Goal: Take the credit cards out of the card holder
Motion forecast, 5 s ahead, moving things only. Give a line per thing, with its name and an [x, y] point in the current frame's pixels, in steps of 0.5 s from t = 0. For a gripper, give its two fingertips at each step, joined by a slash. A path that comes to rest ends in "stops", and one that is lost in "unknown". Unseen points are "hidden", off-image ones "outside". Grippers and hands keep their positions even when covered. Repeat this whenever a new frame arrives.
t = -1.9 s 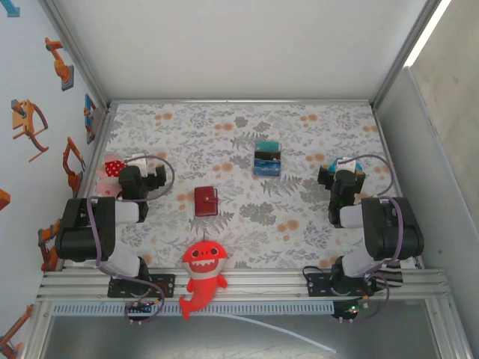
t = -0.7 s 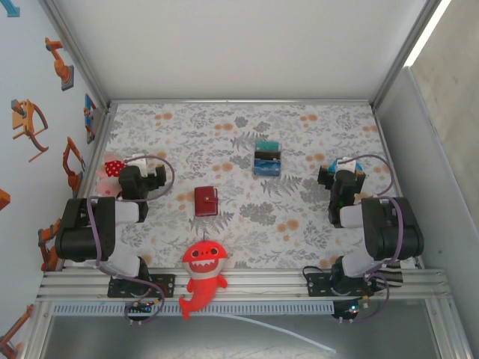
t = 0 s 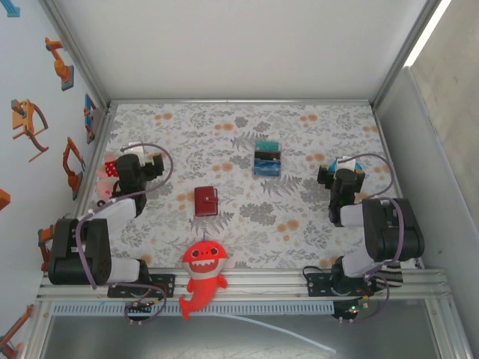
red card holder wallet: [206, 201] [206, 201] [206, 201] [206, 201] [206, 201] [206, 201] [213, 196] [221, 191] [230, 185] [232, 182] [233, 181]
robot's left gripper: [129, 158]/[155, 156] [136, 157]/[163, 153] [179, 186]/[204, 187] [191, 199]/[215, 200] [195, 201]/[219, 204] [198, 202]/[218, 205] [206, 196]/[222, 199] [221, 189]/[234, 194] [227, 184]/[239, 192] stops
robot's right gripper: [328, 166]/[354, 171] [336, 156]/[363, 163] [337, 152]/[364, 161] [326, 163]/[354, 171] [325, 164]/[353, 172] [323, 165]/[351, 173] [297, 169]/[319, 180] [260, 170]/[274, 178] [238, 169]/[250, 175] [238, 167]/[249, 173] [243, 166]/[256, 172]

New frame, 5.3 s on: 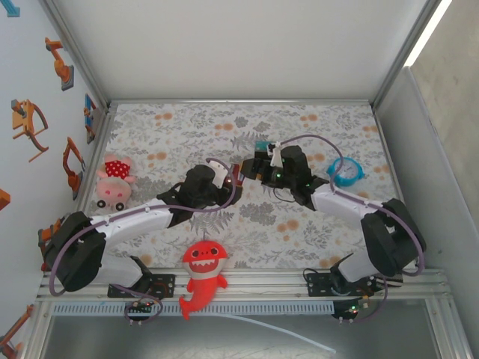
red card holder wallet: [233, 180] [232, 179] [233, 179] [235, 179] [236, 181] [244, 179] [247, 177] [245, 177] [243, 176] [236, 170] [232, 168]
robot's left gripper: [229, 181]/[241, 189] [228, 180]/[240, 187] [229, 179]/[241, 187] [231, 181]/[243, 188] [230, 179]/[246, 190] [218, 166]/[240, 177] [218, 174]/[232, 183] [236, 185]/[240, 194] [240, 188]/[240, 190] [231, 181]/[233, 182] [230, 180]/[232, 181]
robot's right gripper: [240, 167]/[252, 173] [237, 165]/[249, 170] [238, 165]/[250, 170] [238, 165]/[249, 170] [236, 168]/[239, 170] [247, 165]/[248, 166] [247, 164]/[248, 164] [243, 163]/[244, 162] [244, 162]/[244, 161] [258, 161]/[268, 161] [243, 167]/[254, 167]

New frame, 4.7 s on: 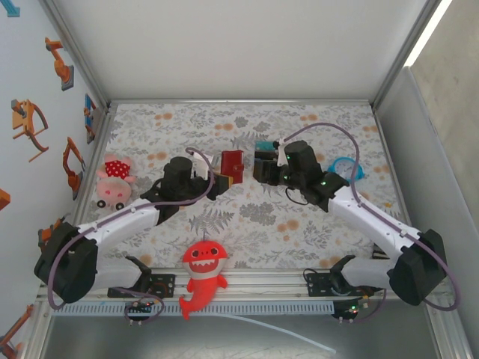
robot's right gripper: [255, 168]/[266, 168] [234, 169]/[245, 168] [231, 167]/[240, 167] [234, 167]/[237, 167] [235, 167]/[236, 167] [235, 166]/[235, 166] [237, 167]/[237, 167] [237, 166]/[237, 166] [246, 167]/[246, 167] [249, 167]/[259, 167] [249, 168]/[256, 167]

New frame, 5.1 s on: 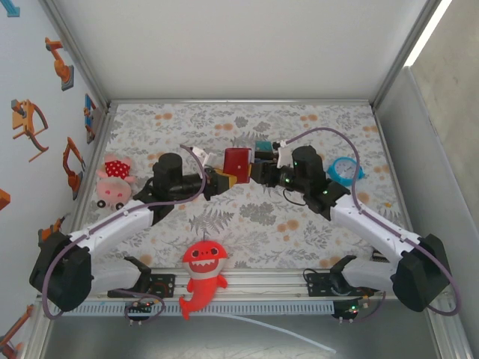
red card holder wallet: [237, 165] [234, 164] [235, 166] [237, 168] [245, 170] [250, 172] stops
robot's left gripper: [234, 179]/[235, 180] [231, 178]/[232, 180] [230, 176]/[231, 178] [236, 165]/[243, 180] [238, 167]/[253, 180] stops
robot's right gripper: [248, 167]/[255, 166] [244, 165]/[247, 164] [243, 163]/[244, 163] [245, 169]/[246, 168] [255, 172]/[256, 171] [257, 172]/[258, 172] stops

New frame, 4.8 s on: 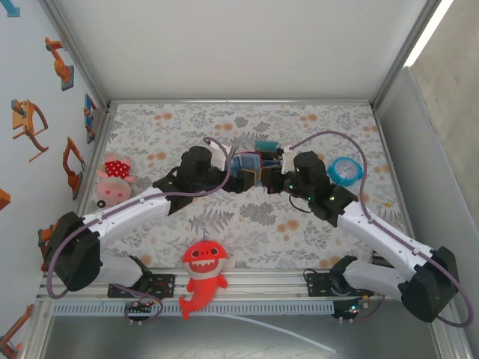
robot's left gripper: [235, 165]/[254, 176] [238, 167]/[256, 178] [239, 167]/[257, 178] [238, 166]/[256, 176] [235, 169]/[254, 179] [238, 168]/[250, 175] [242, 169]/[244, 170] [243, 169]/[244, 170] [246, 169]/[247, 170] [244, 167]/[248, 171] [221, 169]/[239, 173]

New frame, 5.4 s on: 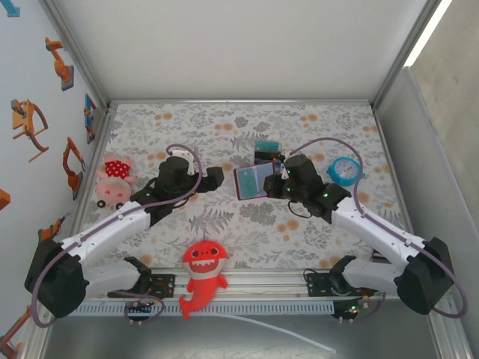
red card holder wallet: [256, 181] [253, 194] [251, 207] [251, 207] [252, 208] [253, 208] [255, 209] stops
robot's left gripper: [197, 172]/[220, 172] [204, 179]/[229, 184] [214, 188]/[237, 197] [216, 192]/[238, 203] [214, 194]/[236, 206] [215, 195]/[235, 205] [222, 199]/[239, 206] [223, 198]/[241, 205] [220, 200]/[240, 208] stops
robot's right gripper: [265, 183]/[266, 183] [256, 196]/[257, 197] [256, 203]/[263, 205] [265, 200]/[272, 202] [274, 198]/[282, 200] [265, 206]/[270, 207] [264, 209]/[269, 210] [261, 204]/[265, 205] [256, 208]/[260, 209] stops

